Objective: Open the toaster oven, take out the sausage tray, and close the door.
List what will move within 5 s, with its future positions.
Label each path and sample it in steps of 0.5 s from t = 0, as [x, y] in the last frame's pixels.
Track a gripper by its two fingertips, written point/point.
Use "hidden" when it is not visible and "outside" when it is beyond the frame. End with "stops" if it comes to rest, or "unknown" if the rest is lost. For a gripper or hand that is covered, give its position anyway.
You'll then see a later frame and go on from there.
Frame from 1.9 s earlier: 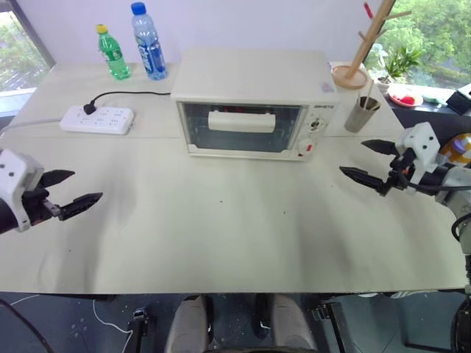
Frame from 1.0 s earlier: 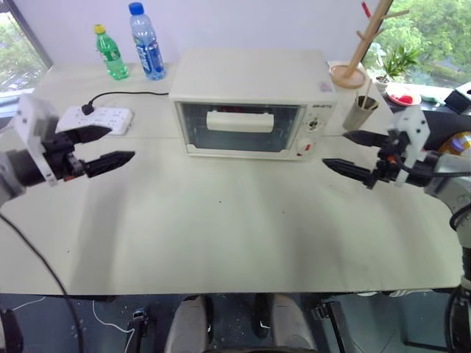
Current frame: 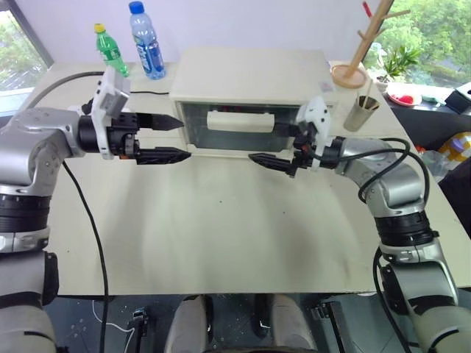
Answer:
glass toaster oven door with white handle: [241, 130] [237, 138] [236, 146] [241, 149] [239, 165] [237, 179] [235, 182] stops
left gripper: [184, 124]/[192, 154] [188, 112]/[197, 140] [199, 108]/[199, 113] [200, 135]/[200, 138] [204, 157]/[204, 160] [205, 174]/[206, 179] [199, 161]/[204, 175] [192, 136]/[203, 161] [199, 128]/[209, 152] [200, 127]/[210, 150] [197, 128]/[206, 149]
right gripper: [263, 128]/[248, 156] [258, 144]/[244, 176] [256, 155]/[242, 186] [263, 163]/[250, 193] [302, 165]/[290, 195] [325, 163]/[313, 192] [314, 146]/[297, 174] [277, 121]/[259, 147] [251, 123]/[245, 139] [238, 122]/[235, 135] [235, 121]/[233, 129]

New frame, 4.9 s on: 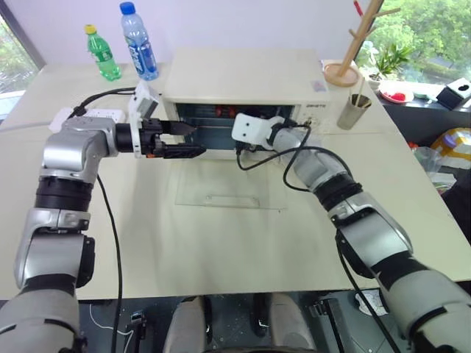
metal baking tray: [235, 105] [235, 105] [235, 110] [235, 116] [238, 129] [243, 140] [247, 150] [244, 162] [228, 176] stops
red sausage: [219, 106] [219, 106] [219, 110] [219, 116] [221, 128] [226, 140] [229, 151] [226, 164] [211, 179] stops
red sausage: [232, 107] [232, 107] [233, 112] [233, 118] [236, 130] [241, 141] [245, 151] [243, 163] [229, 175] stops
left gripper: [197, 129]/[207, 150] [195, 126]/[204, 146] [195, 124]/[204, 144] [195, 123]/[204, 142] [195, 123]/[205, 142] [196, 125]/[204, 146] [192, 127]/[199, 149] [183, 152]/[187, 163] [197, 188]/[194, 191] [197, 189]/[195, 192] [200, 192]/[199, 195]
right gripper: [235, 121]/[233, 130] [235, 122]/[234, 126] [239, 125]/[238, 129] [242, 131]/[242, 134] [245, 145]/[246, 149] [252, 156]/[253, 162] [258, 166]/[260, 171] [258, 176]/[261, 182] [247, 188]/[249, 193] [244, 188]/[247, 192] [249, 182]/[253, 203]

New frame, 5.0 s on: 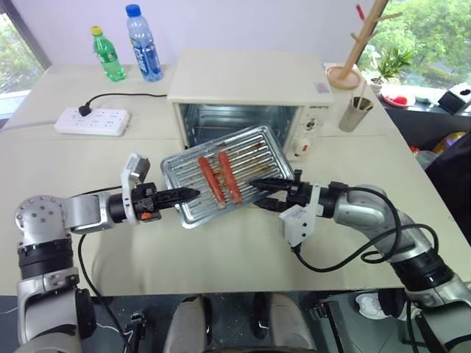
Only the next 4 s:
glass toaster oven door with white handle: [235, 182] [235, 182] [235, 182] [235, 182] [235, 175] [237, 143] [239, 130] [242, 130] [244, 129]
metal baking tray: [227, 175] [195, 197] [161, 212] [116, 210] [85, 205] [124, 213] [165, 215] [208, 214] [244, 210]
red sausage: [212, 181] [183, 203] [153, 220] [114, 222] [84, 219] [119, 222] [156, 221] [194, 217] [227, 212]
red sausage: [230, 177] [201, 197] [171, 209] [128, 206] [96, 203] [136, 209] [174, 213] [211, 214] [243, 213]
left gripper: [200, 192]/[199, 195] [173, 219]/[172, 222] [147, 239]/[146, 243] [113, 242]/[114, 245] [87, 237]/[87, 241] [115, 240]/[114, 244] [147, 236]/[146, 239] [183, 227]/[182, 230] [214, 217]/[213, 220]
right gripper: [249, 182]/[253, 203] [285, 189]/[283, 212] [302, 193]/[297, 215] [292, 188]/[286, 208] [284, 182]/[277, 202] [288, 186]/[285, 209] [297, 189]/[294, 215] [310, 194]/[303, 219] [320, 199]/[311, 224]

